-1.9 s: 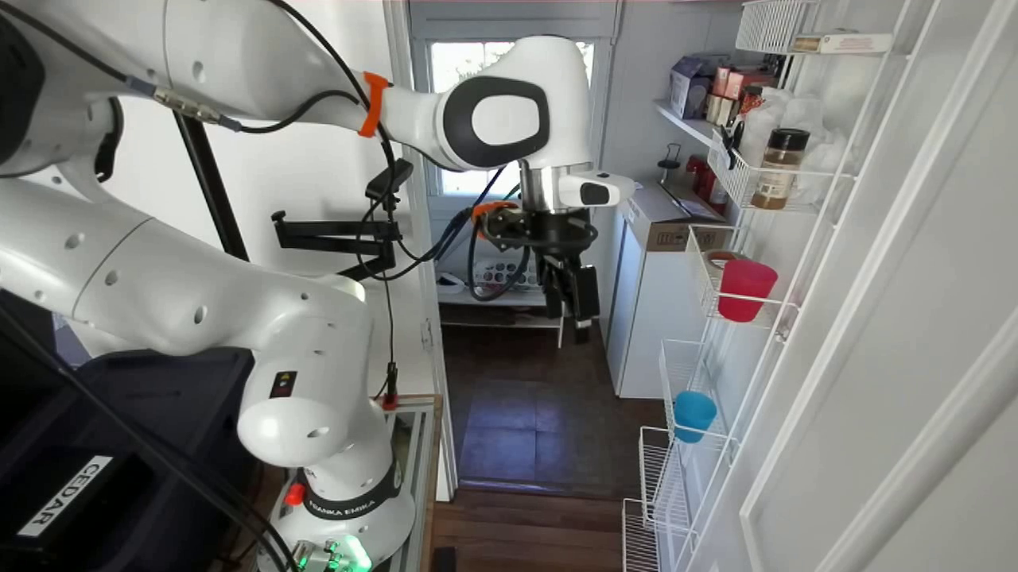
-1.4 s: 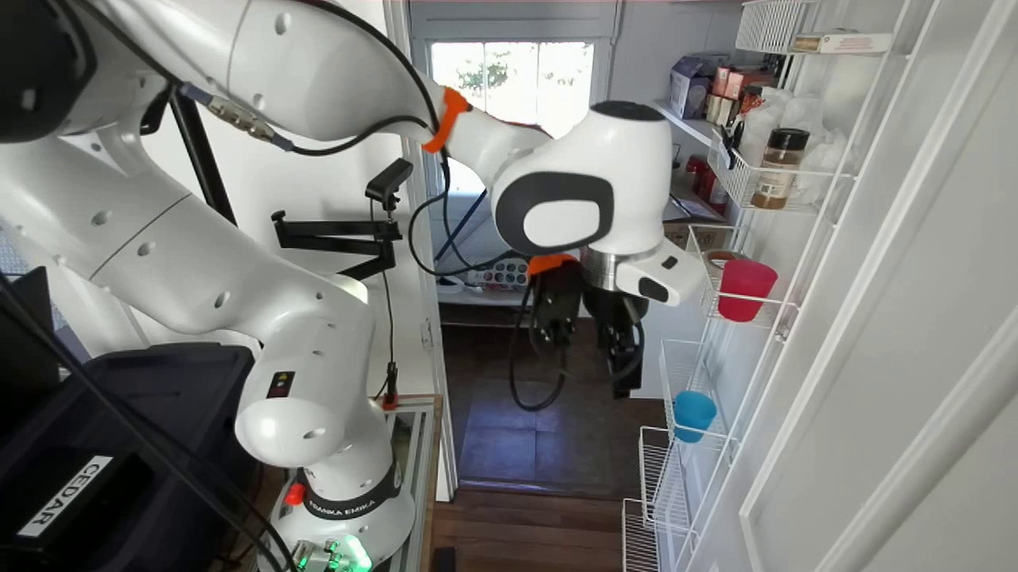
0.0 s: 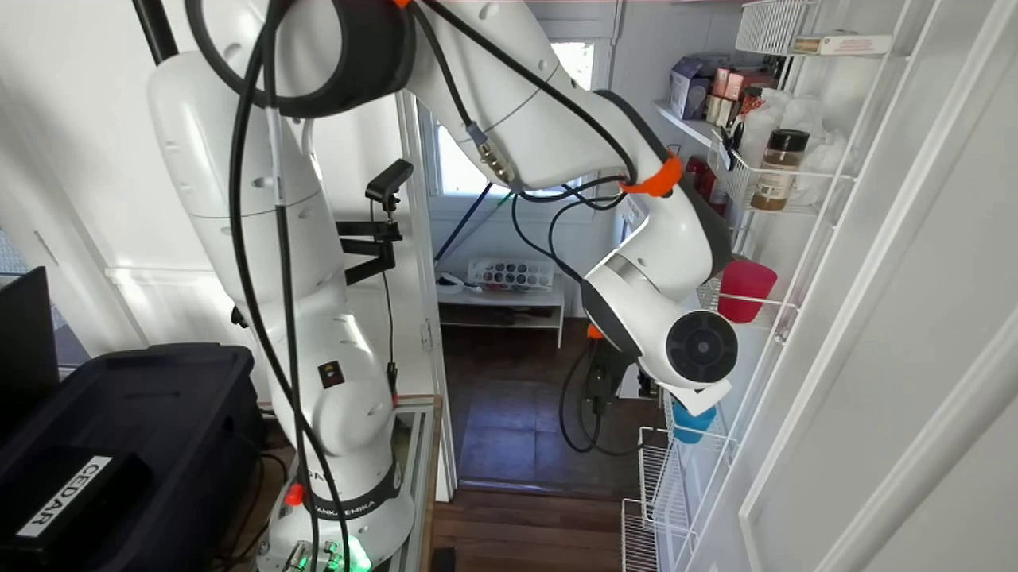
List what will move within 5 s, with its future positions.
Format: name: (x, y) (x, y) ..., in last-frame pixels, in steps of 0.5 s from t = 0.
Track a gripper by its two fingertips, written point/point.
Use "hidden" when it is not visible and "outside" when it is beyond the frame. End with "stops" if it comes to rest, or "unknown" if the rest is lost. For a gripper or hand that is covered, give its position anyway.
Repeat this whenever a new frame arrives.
gripper: (642, 377)/(645, 328) (637, 383)/(641, 336) (649, 402)/(649, 356) (675, 417)/(670, 372) (690, 428)/(681, 384) (699, 434)/(688, 391) (697, 437)/(687, 394) (694, 439)/(691, 397) (682, 436)/(684, 393) (670, 426)/(673, 384) (671, 426)/(672, 383)

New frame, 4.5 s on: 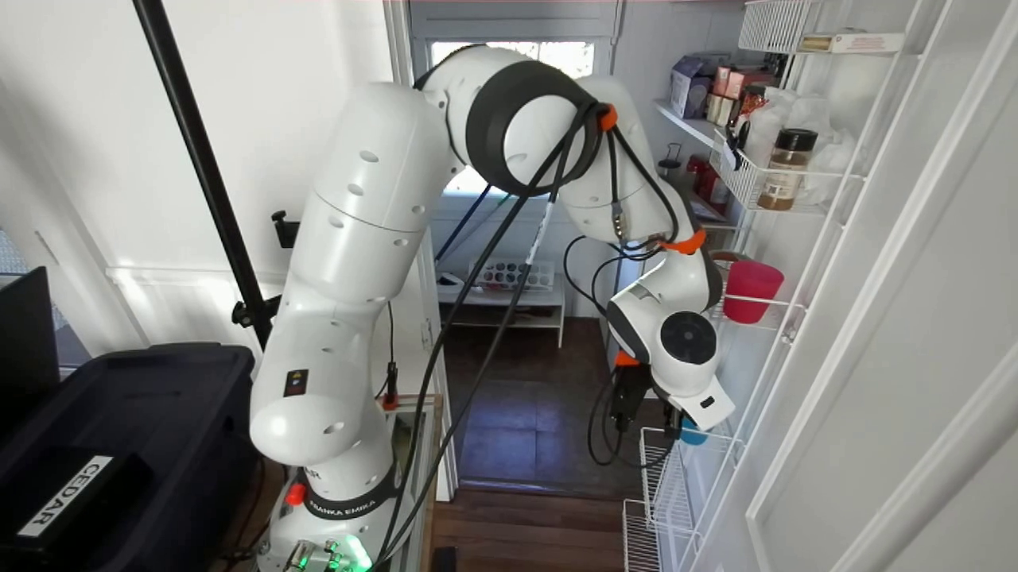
gripper: (670, 427)/(673, 384) (670, 426)/(671, 383) (683, 424)/(679, 379) (676, 430)/(675, 385) (673, 436)/(675, 391) (675, 443)/(681, 398) (683, 447)/(689, 410) (686, 451)/(691, 422) (687, 454)/(692, 425) (688, 451)/(693, 414) (693, 441)/(696, 402)

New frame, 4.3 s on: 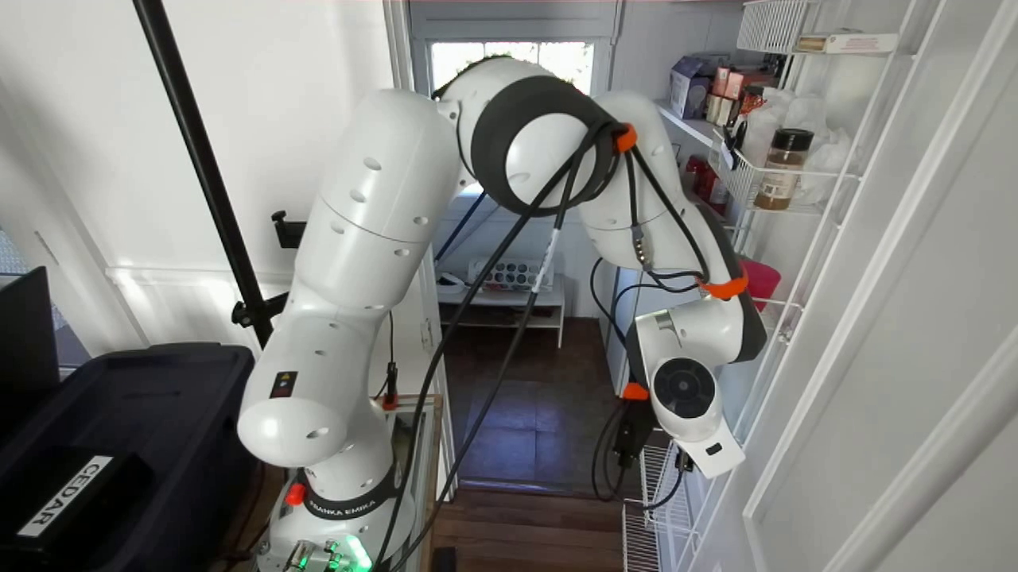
gripper: (686, 456)/(692, 420) (690, 443)/(694, 405) (698, 436)/(699, 398) (701, 427)/(702, 391) (700, 420)/(700, 386) (698, 413)/(698, 377) (697, 415)/(698, 373) (698, 421)/(699, 377) (701, 421)/(701, 381) (700, 427)/(701, 385) (699, 426)/(700, 398)

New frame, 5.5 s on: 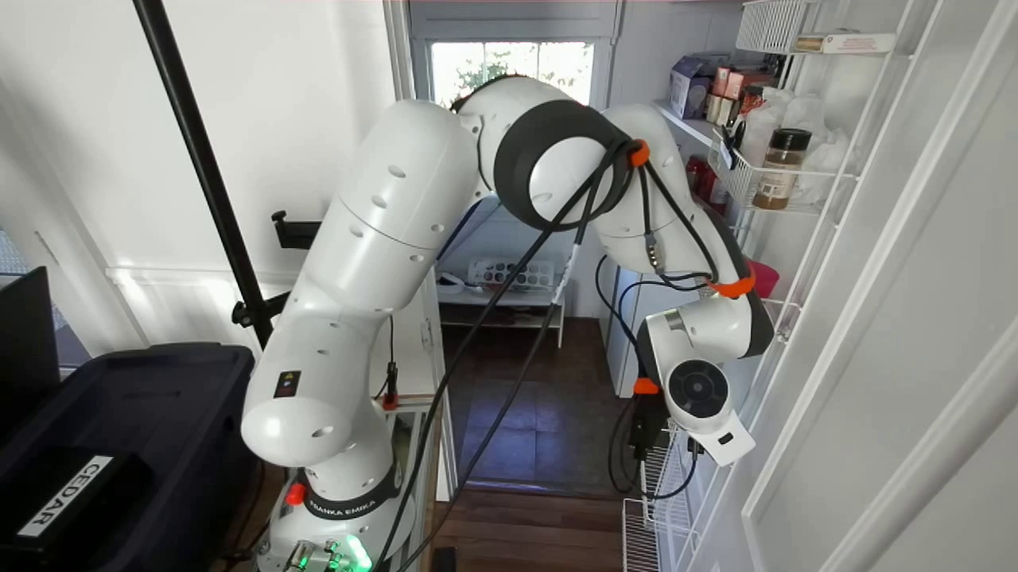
blue plastic cup: hidden hidden (713, 397) hidden hidden hidden (707, 374) (725, 323) hidden (749, 235) (749, 246)
gripper: (696, 426)/(697, 419) (701, 421)/(701, 419) (708, 416)/(708, 414) (687, 421)/(687, 418) (677, 419)/(677, 417) (685, 423)/(684, 421) (722, 400)/(721, 397) (742, 340)/(741, 338) (756, 283)/(754, 281) (745, 265)/(744, 263) (759, 266)/(758, 264)

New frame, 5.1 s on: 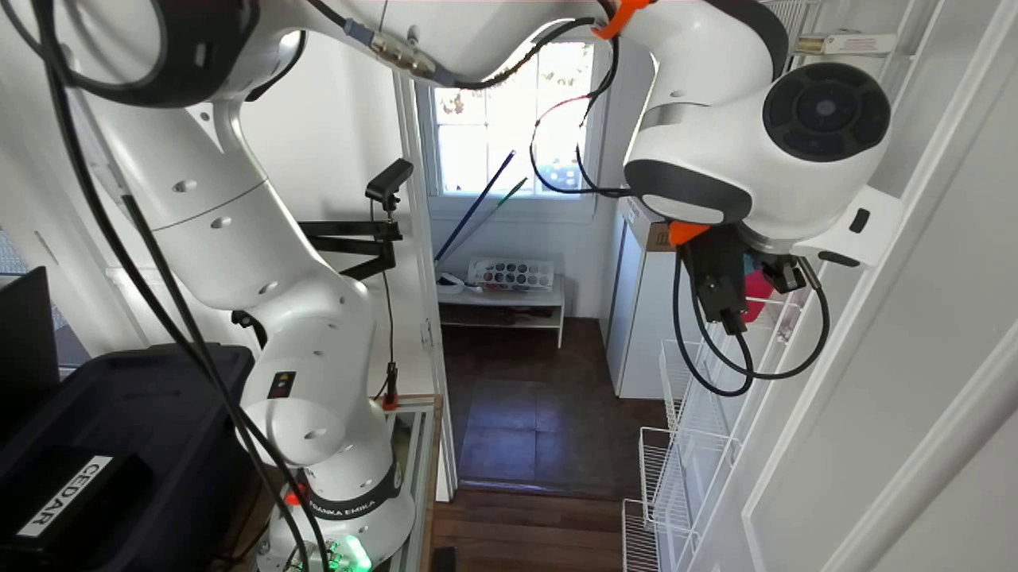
red plastic cup: (746, 289) (746, 289) (746, 289) (743, 288) (743, 286) (740, 286) (736, 286) (736, 286) (735, 284) (735, 283) (732, 273)
gripper: (760, 266)/(759, 264) (772, 276)/(771, 274) (771, 288)/(770, 286) (768, 292)/(758, 274) (774, 298)/(748, 255) (762, 296)/(735, 246) (749, 295)/(732, 243) (745, 298)/(735, 247) (756, 297)/(751, 249) (755, 284)/(754, 256) (756, 282)/(755, 267)

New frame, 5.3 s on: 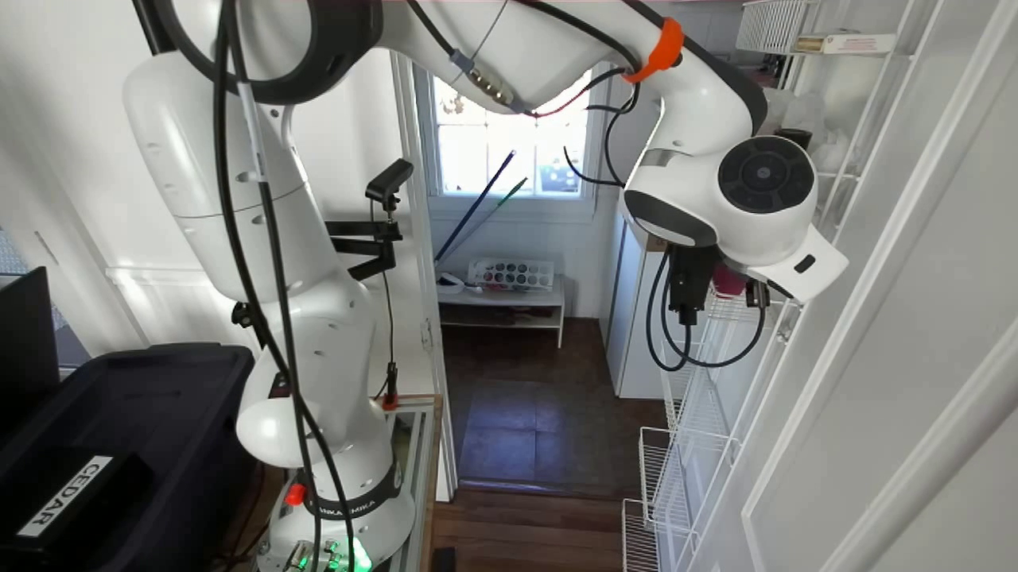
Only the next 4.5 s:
gripper: (753, 280)/(753, 279) (752, 286)/(751, 276) (744, 293)/(743, 255) (736, 293)/(735, 241) (735, 285)/(732, 247) (737, 270)/(732, 253) (747, 265)/(731, 233) (740, 252)/(729, 233) (738, 258)/(727, 238) (739, 267)/(729, 250)

